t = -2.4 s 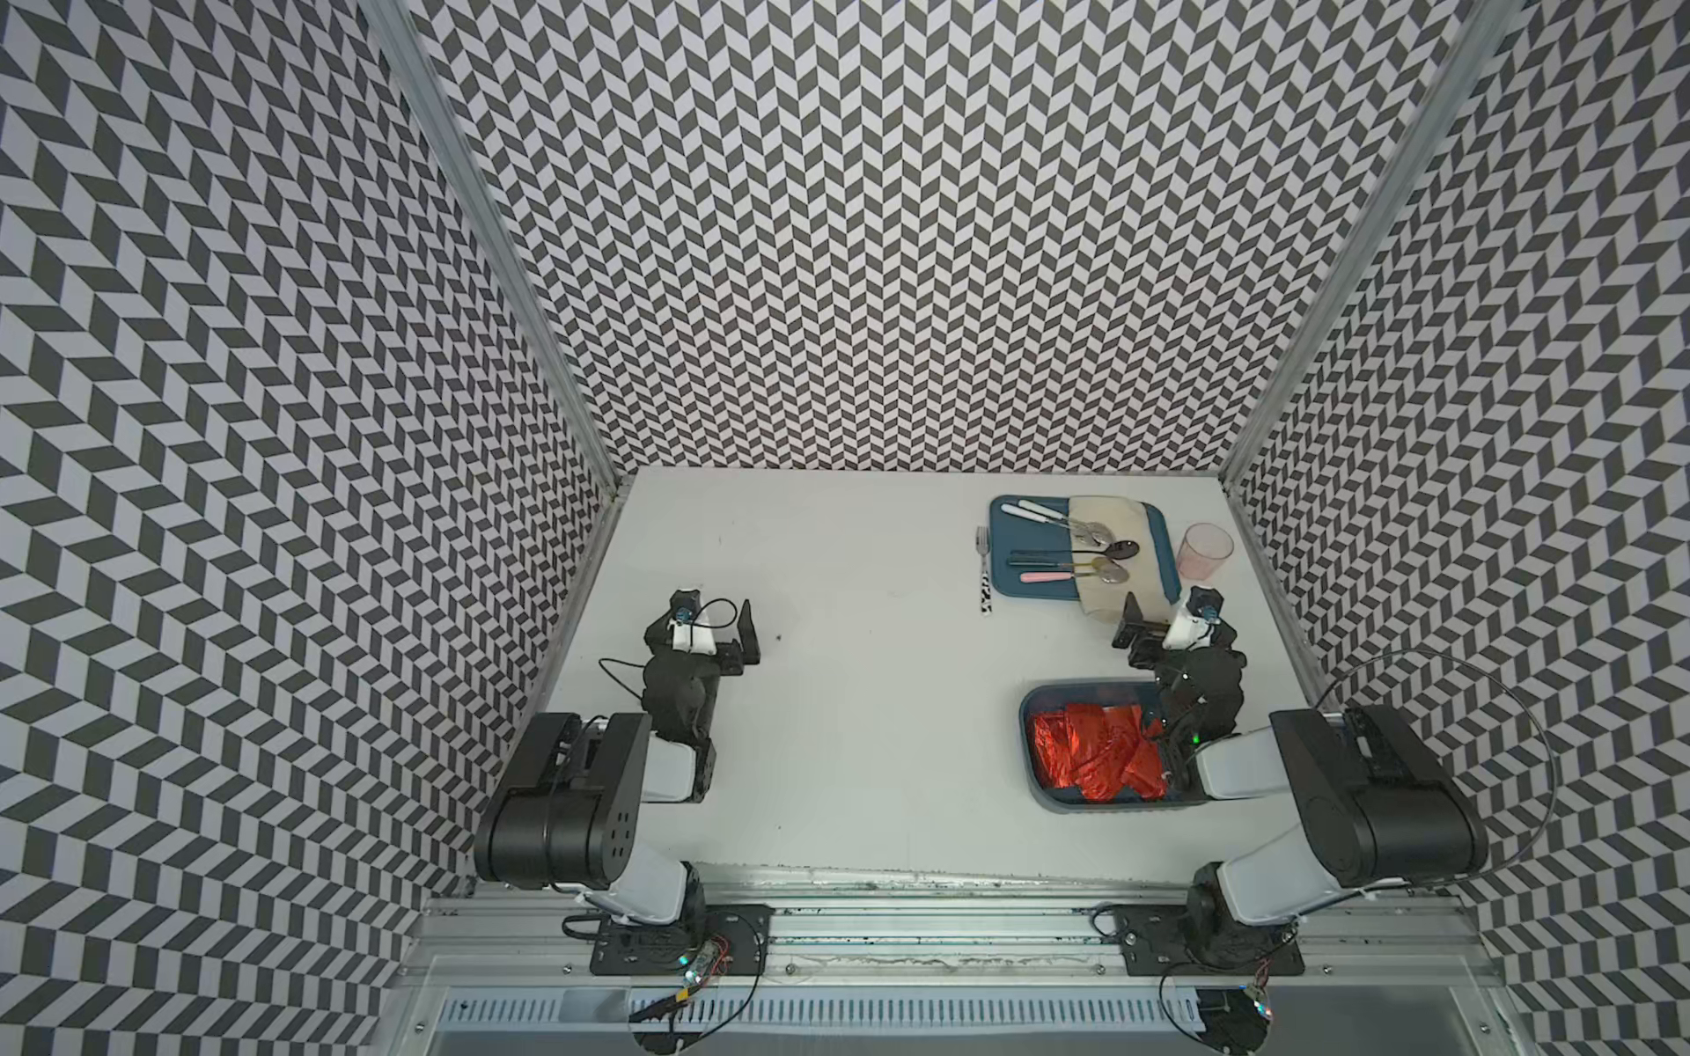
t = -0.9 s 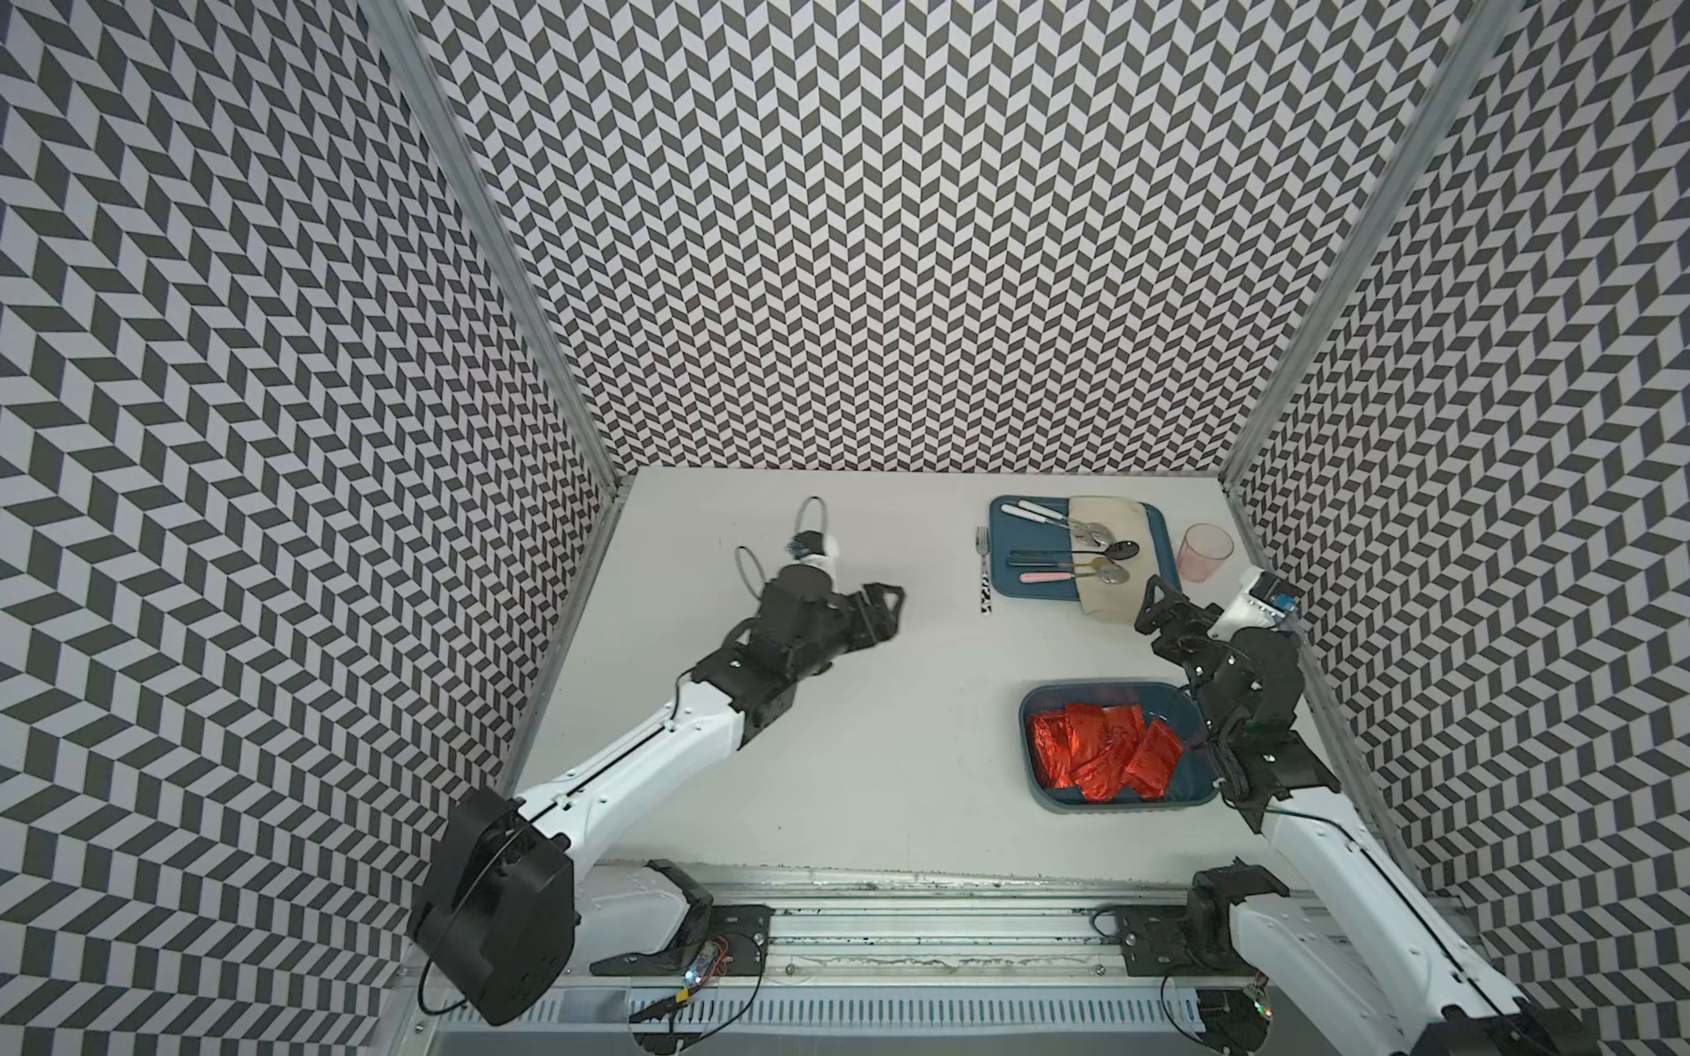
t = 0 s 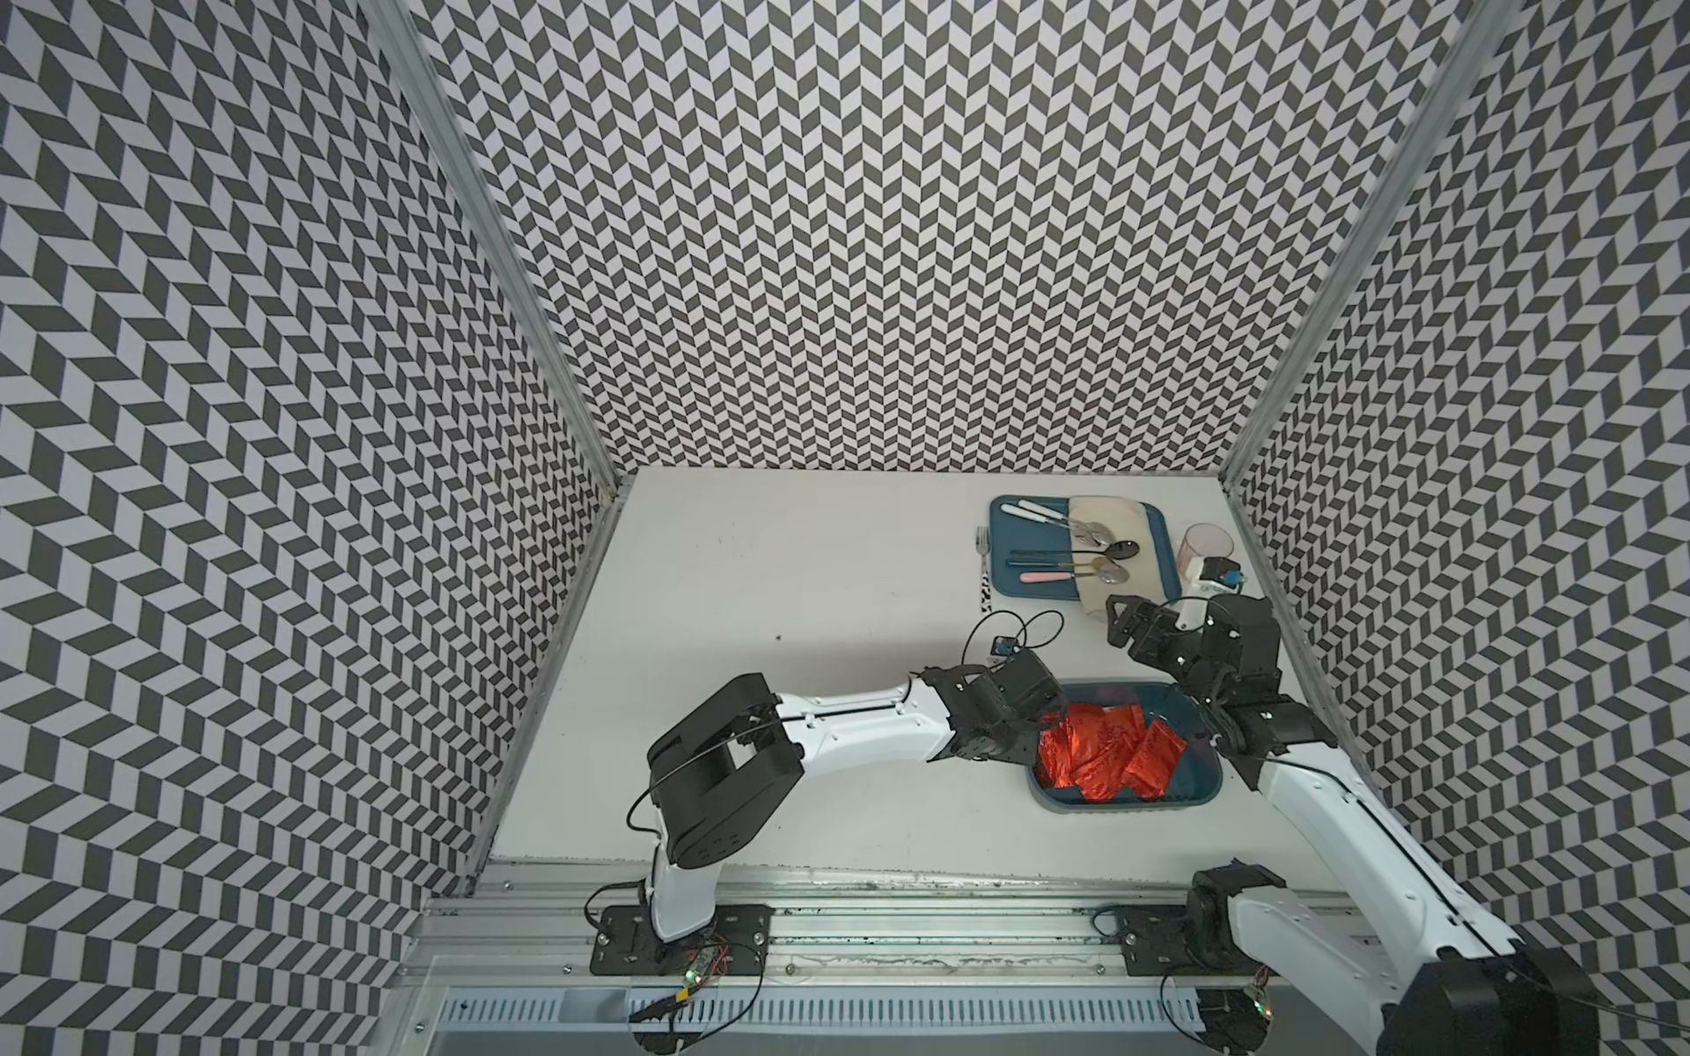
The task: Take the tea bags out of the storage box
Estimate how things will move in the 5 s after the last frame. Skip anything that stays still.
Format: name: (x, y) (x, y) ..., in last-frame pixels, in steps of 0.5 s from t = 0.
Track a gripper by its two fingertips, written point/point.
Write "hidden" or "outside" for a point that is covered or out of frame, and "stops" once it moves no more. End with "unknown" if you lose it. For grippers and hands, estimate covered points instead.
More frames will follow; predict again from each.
teal storage box: (1120, 744) (1104, 750) (1048, 747) (907, 668) (845, 665) (839, 662) (836, 660) (835, 660) stops
red tea bag: (1083, 739) (1069, 742) (1022, 734) (879, 660) (813, 657) (802, 657) (796, 657) (795, 656) (826, 647) (904, 626) (963, 616)
red tea bag: (1104, 763) (1085, 766) (1035, 760) (892, 685) (829, 684) (825, 682) (823, 681) (821, 681) (819, 680) stops
red tea bag: (1056, 752) (1046, 755) (996, 747) (856, 677) (798, 678) (788, 678) stops
red tea bag: (1151, 758) (1136, 766) (1085, 771) (950, 682) (887, 681) (882, 677) (878, 676) (877, 676) (875, 675) stops
red tea bag: (1117, 731) (1104, 737) (1059, 739) (919, 660) (850, 655) hidden hidden hidden hidden hidden (833, 646)
robot's left gripper: (1000, 734)/(1035, 739) (997, 735)/(1018, 738) (957, 718)/(961, 718) (797, 637)/(802, 637) (756, 665)/(761, 664) (749, 662)/(753, 661) (749, 662)/(753, 662) (749, 662)/(753, 661) (746, 662)/(750, 661) (754, 673)/(758, 672) (726, 662)/(731, 661)
robot's right gripper: (1108, 600)/(1160, 620) (1104, 603)/(1155, 622) (1094, 609)/(1142, 626) (975, 605)/(1007, 607) (835, 652)/(856, 653) (775, 672)/(795, 673) (760, 663)/(775, 663) (766, 659)/(768, 659) (781, 642)/(782, 642) (921, 556)/(923, 556) (964, 620)/(966, 620)

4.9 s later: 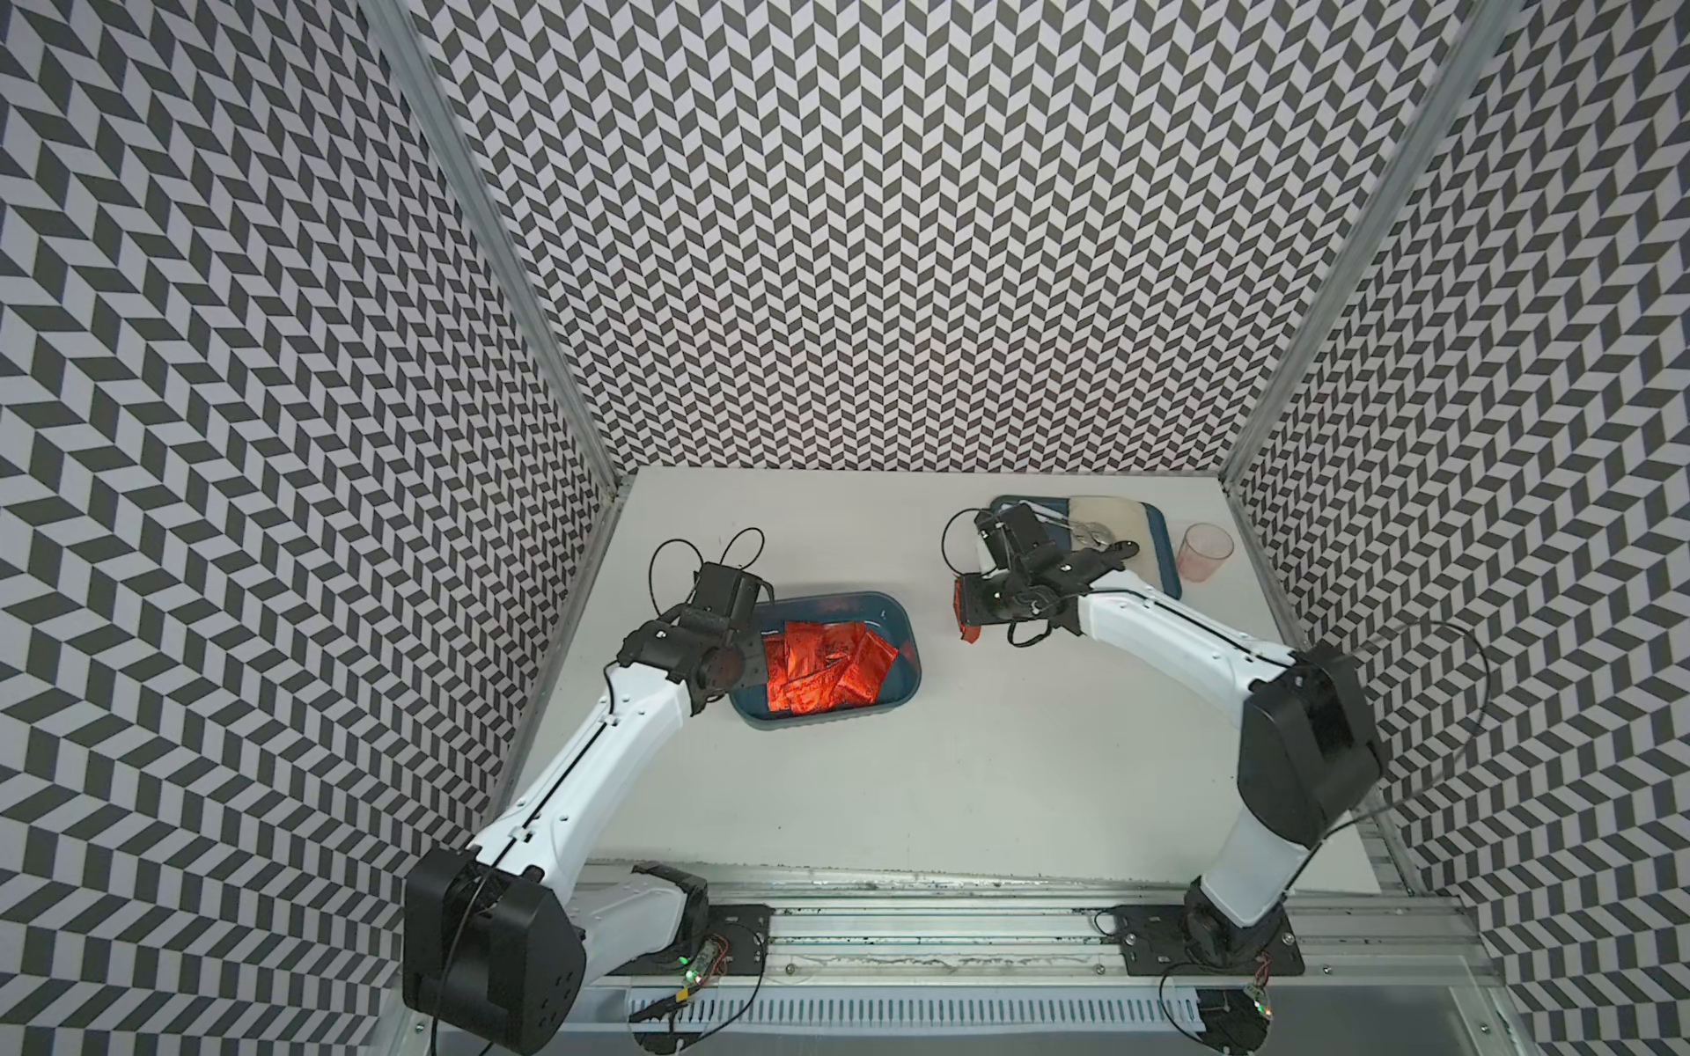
red tea bag: (967, 610) (949, 638) (944, 646) stops
robot's right gripper: (965, 603)/(966, 602) (942, 630)/(943, 629) (924, 636)/(943, 633) (915, 636)/(965, 628) (912, 656)/(960, 651) (908, 659)/(954, 655) (915, 658)/(963, 655) (934, 632)/(974, 623) (827, 664)/(853, 649) (818, 620)/(839, 613) (811, 629)/(828, 623)

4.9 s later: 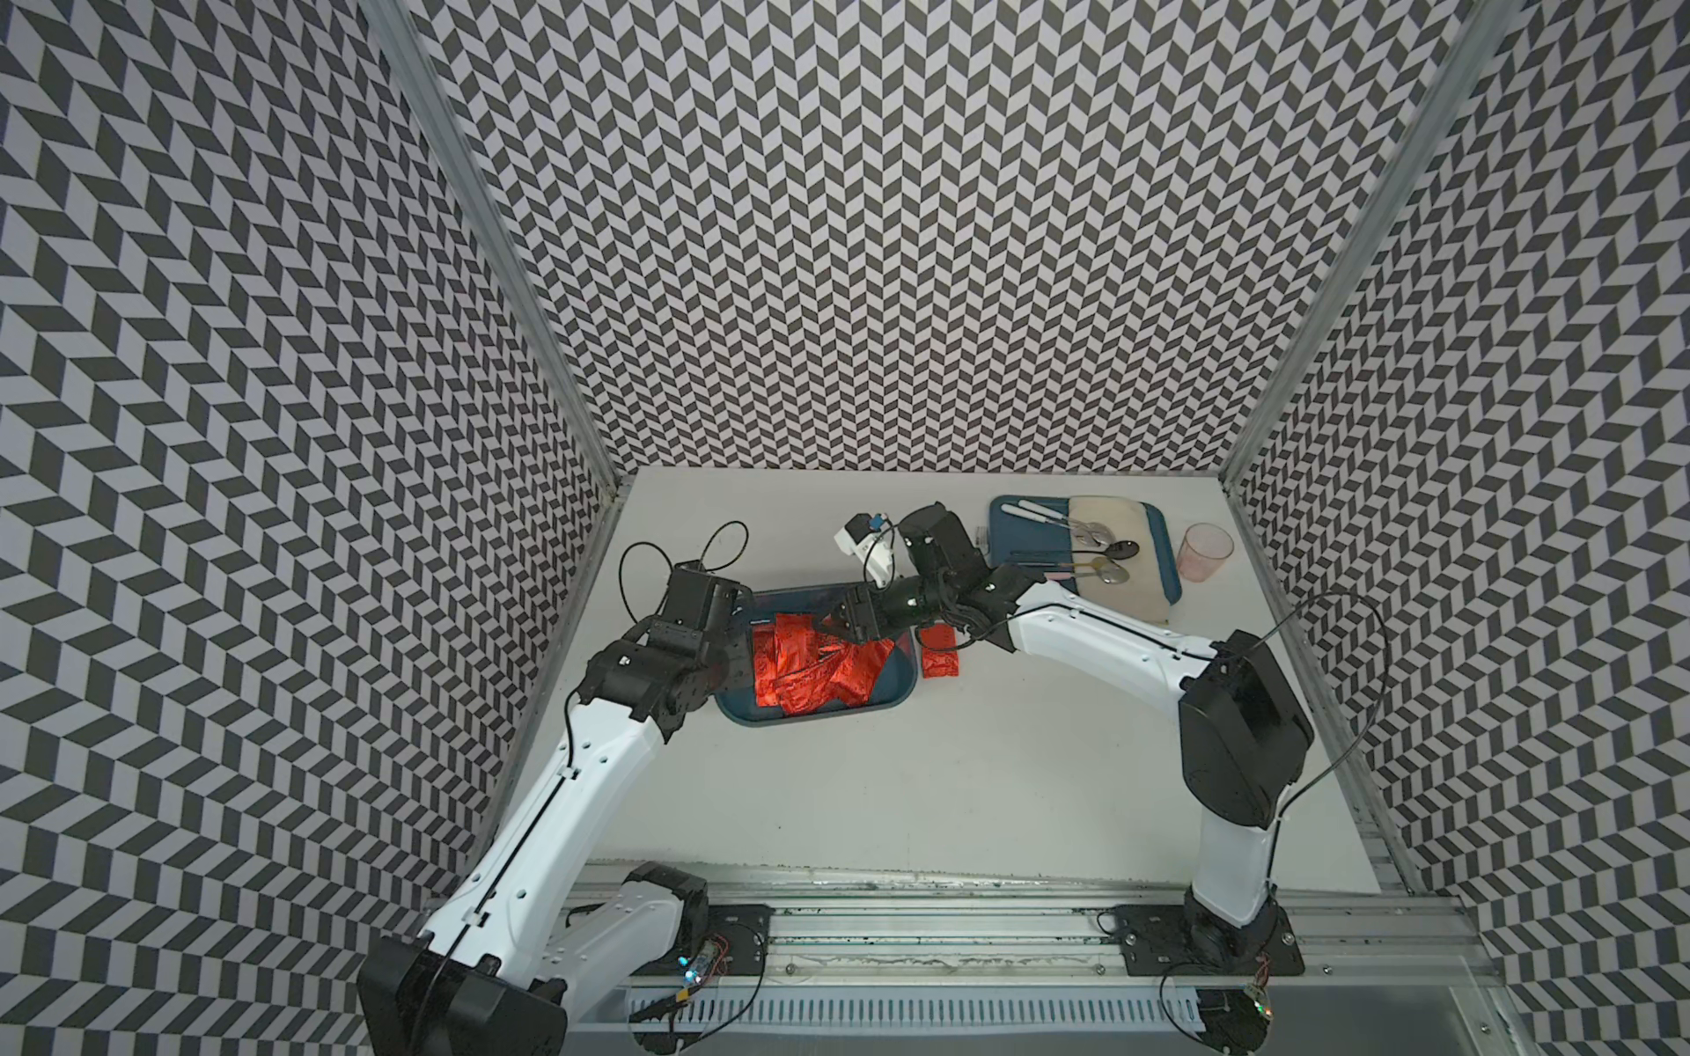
red tea bag: (805, 671) (808, 673) (808, 671) (806, 653) (827, 604) (956, 589) (990, 631) (990, 647) stops
robot's right gripper: (812, 624)/(831, 618) (802, 651)/(817, 646) (807, 652)/(812, 650) (812, 641)/(813, 641) (838, 596)/(839, 596) (977, 591)/(977, 591) (1001, 624)/(1002, 624) (1003, 642)/(1004, 642) (1002, 635)/(1003, 635) (999, 637)/(1014, 637) (948, 564)/(961, 563)

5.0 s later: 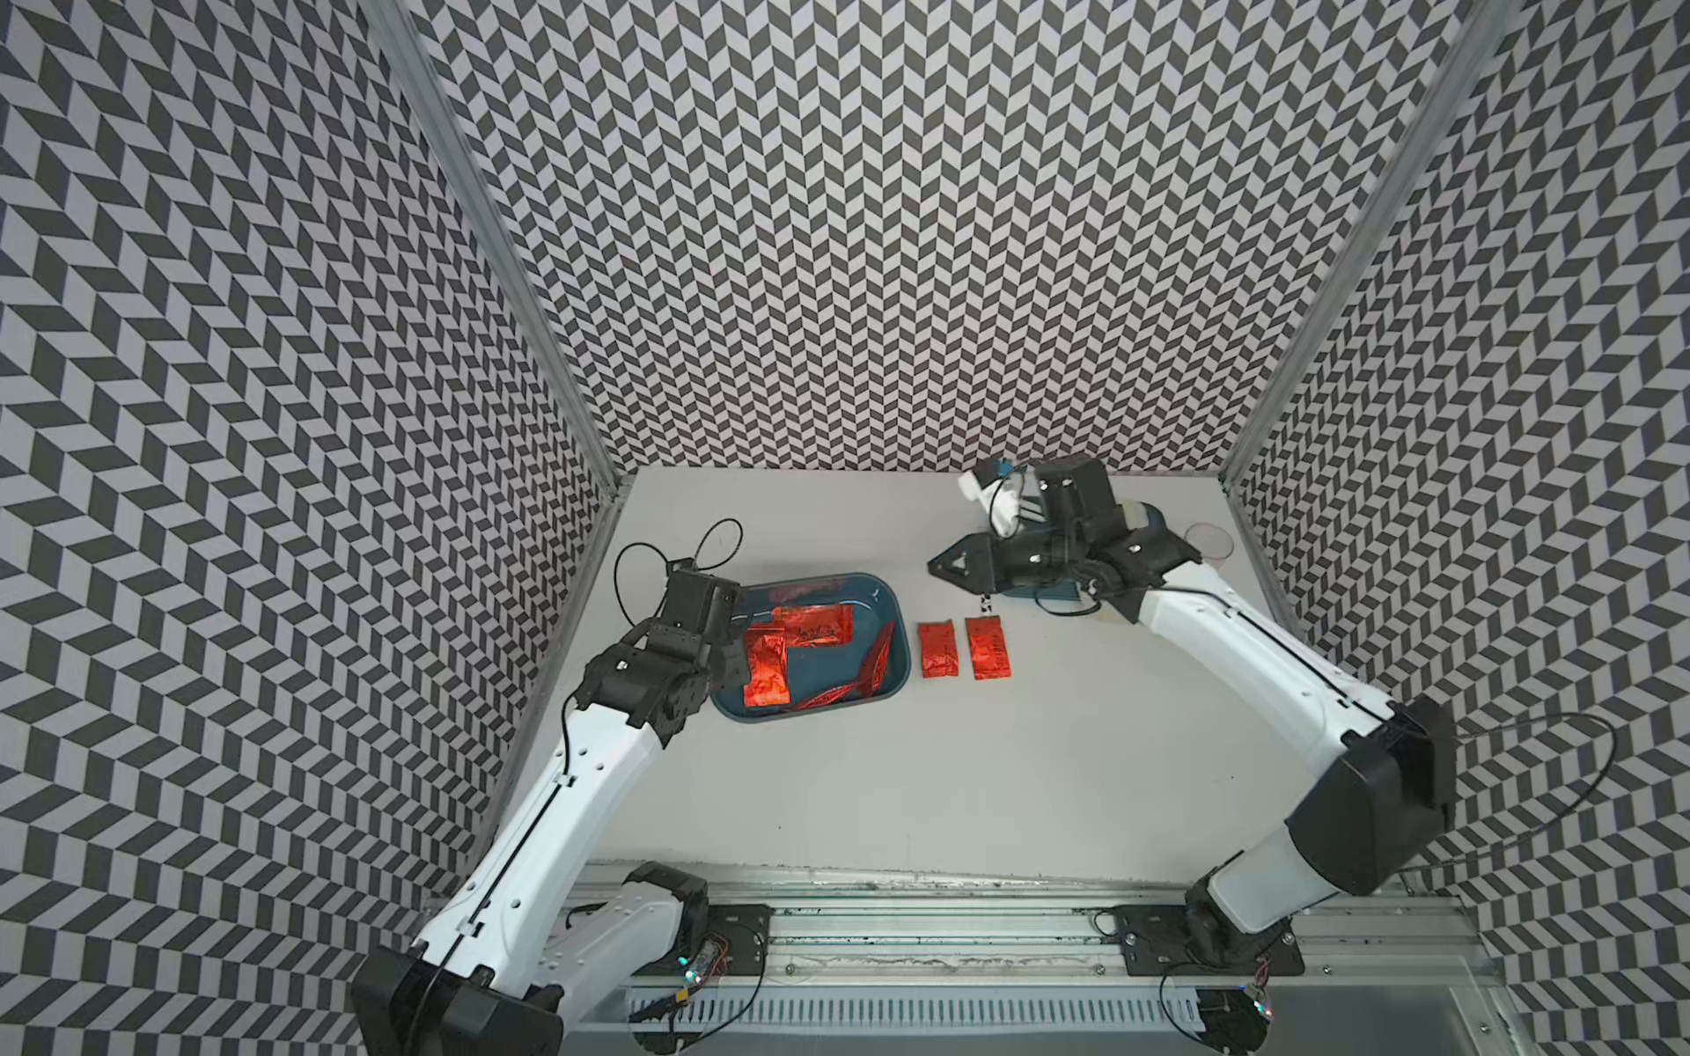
red tea bag: (766, 671) (766, 671) (766, 671) (768, 675) (770, 682) (775, 675) (845, 665) (932, 654) (1018, 644) (1037, 644) (1038, 646)
robot's right gripper: (929, 568)/(942, 566) (780, 649)/(794, 640) (768, 660)/(788, 653) (761, 657)/(782, 651) (759, 662)/(765, 661) (761, 654)/(762, 654) (833, 578)/(834, 578) (1050, 604)/(1051, 604) (1042, 621)/(1043, 622) (1045, 651)/(1047, 652) (1050, 638)/(1051, 638)

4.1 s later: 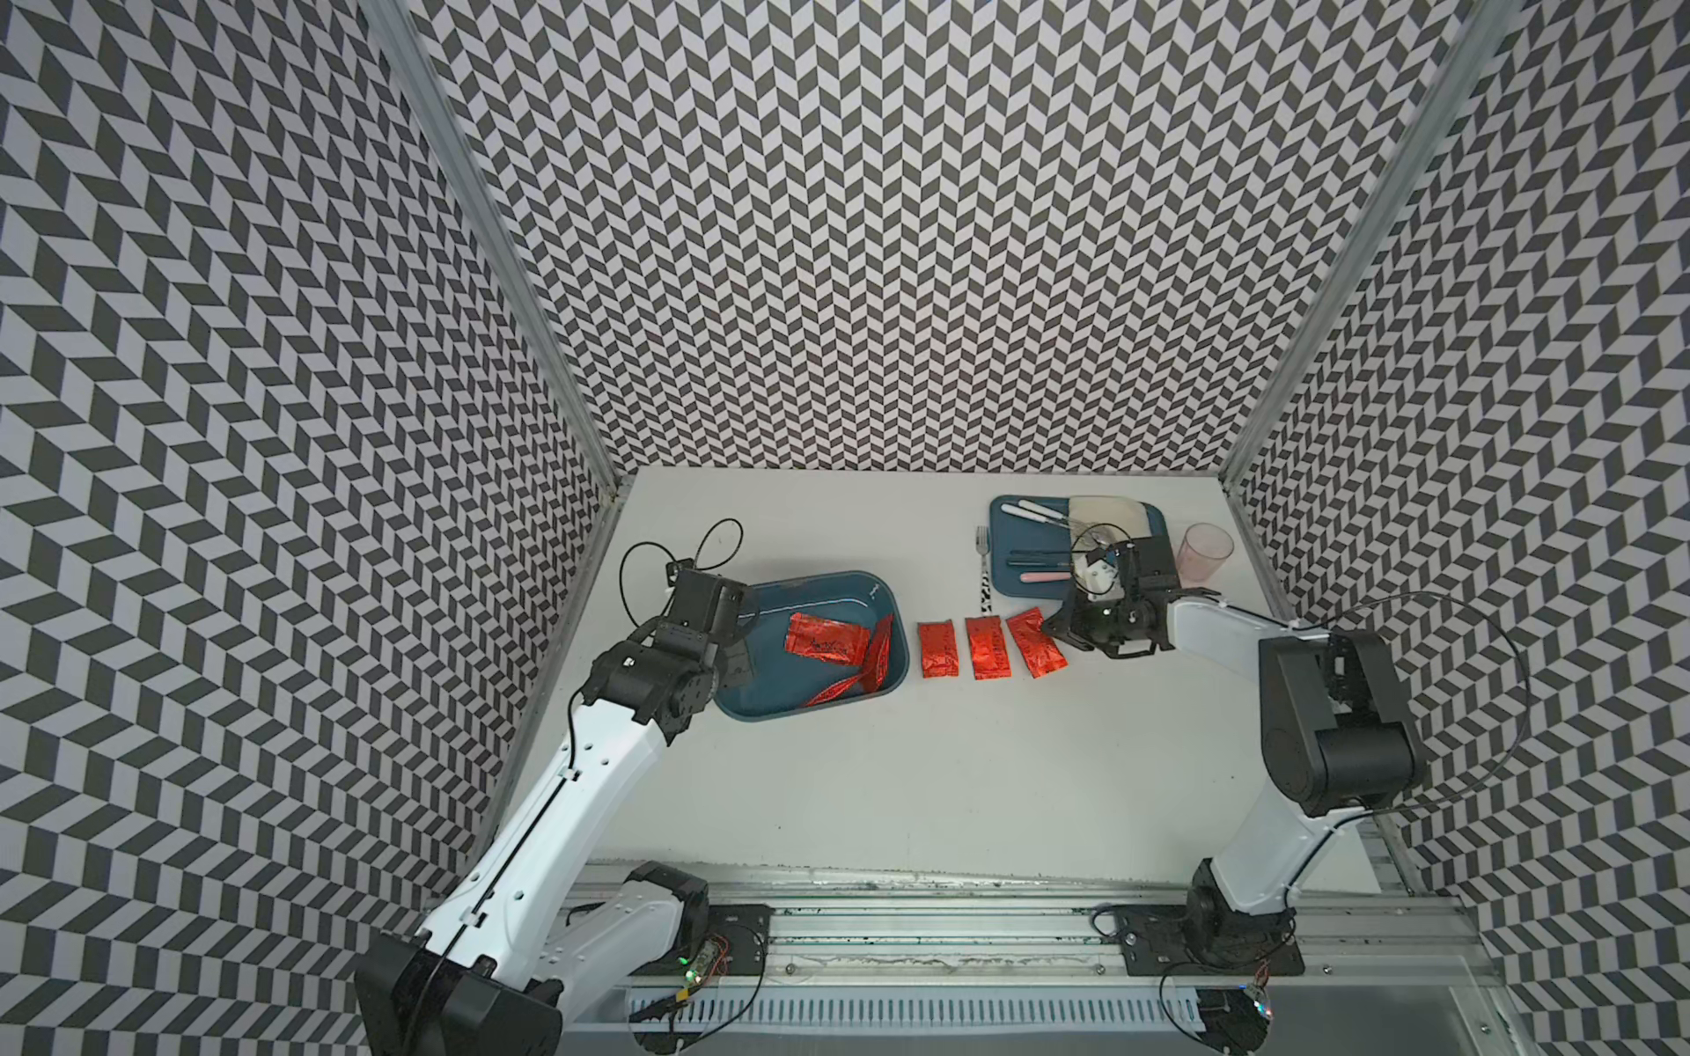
robot's right gripper: (1042, 628)/(1043, 628) (1046, 647)/(1047, 648) (1054, 636)/(1055, 637) (1051, 639)/(1052, 639) (1049, 640)/(1049, 641) (1051, 638)/(1052, 638) (1048, 634)/(1054, 642) (1065, 615)/(1078, 633) (949, 586)/(964, 588) (858, 612)/(880, 607) (870, 639)/(897, 635)

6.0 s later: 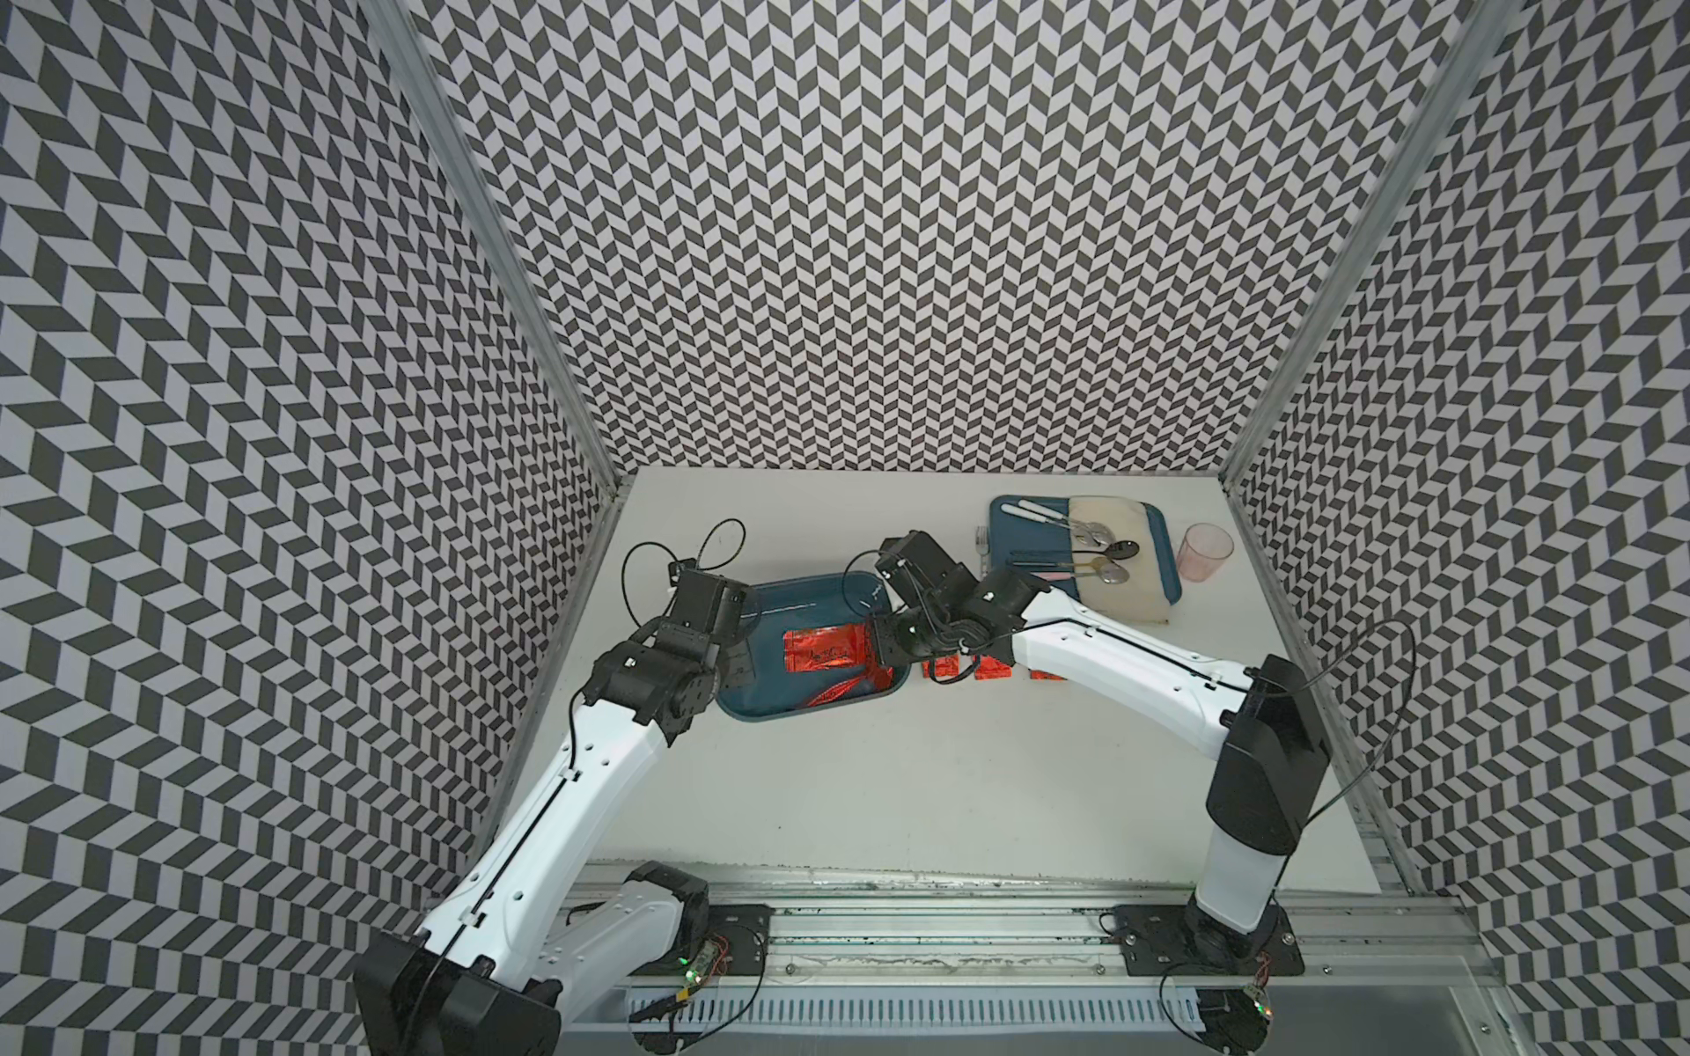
red tea bag: (882, 657) (923, 710) (956, 758) (955, 748) stops
red tea bag: (842, 689) (830, 685) stops
robot's right gripper: (876, 642)/(881, 641) (937, 607)/(941, 606) (956, 754)/(959, 754) (947, 737)/(950, 737) (956, 737)/(962, 738) (954, 732)/(960, 733) (952, 726)/(962, 730) (954, 722)/(970, 729) (966, 720)/(985, 727) (878, 620)/(896, 608) (824, 649)/(835, 620)

